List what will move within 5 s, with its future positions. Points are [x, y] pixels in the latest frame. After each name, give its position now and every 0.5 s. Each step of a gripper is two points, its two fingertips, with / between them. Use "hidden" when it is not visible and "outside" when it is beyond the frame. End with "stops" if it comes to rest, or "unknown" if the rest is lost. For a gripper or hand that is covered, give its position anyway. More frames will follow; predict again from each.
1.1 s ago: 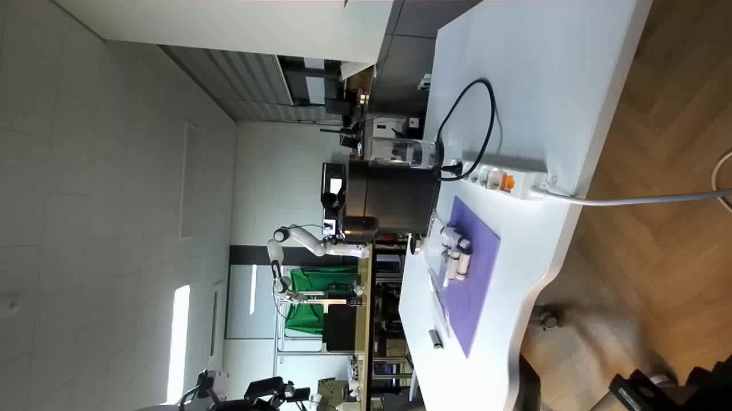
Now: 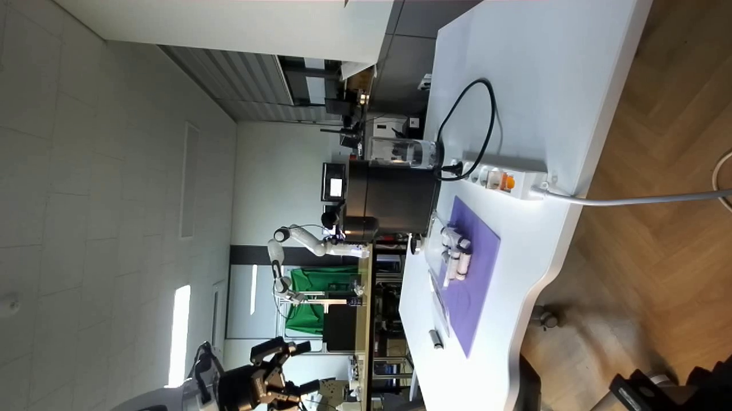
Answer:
small black and white cylinder: [436, 339] [436, 339] [436, 339] [436, 339] [436, 339] [436, 339] [436, 340] [436, 341] [432, 319] [426, 290] [425, 265]
gripper: [310, 346]/[319, 385] [341, 323]/[351, 360] [372, 300]/[382, 335] [377, 312]/[382, 348] [382, 324]/[382, 361] [413, 328]/[410, 358] [428, 333]/[426, 354] [436, 339]/[436, 350] [434, 316]/[434, 325] [429, 285]/[429, 295] [428, 259]/[429, 268]

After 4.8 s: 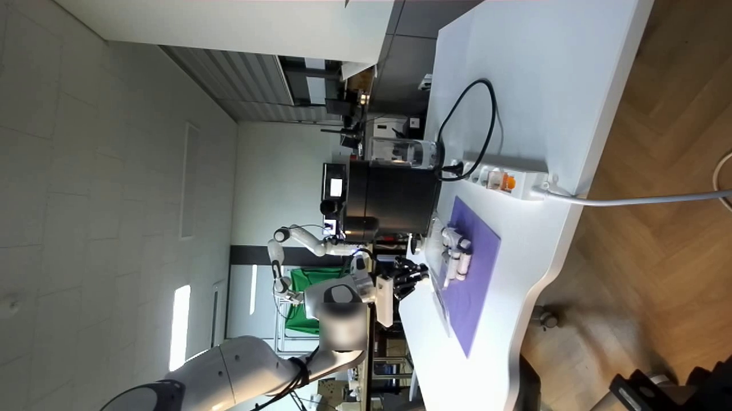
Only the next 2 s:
small black and white cylinder: [423, 273] [425, 259] [414, 262] [404, 263] [415, 245]
clear plastic bag: [438, 274] [440, 259] stops
gripper: [427, 267]/[427, 276] [428, 251]/[429, 260] [417, 255]/[418, 264] [407, 256]/[407, 265] [417, 240]/[417, 249]

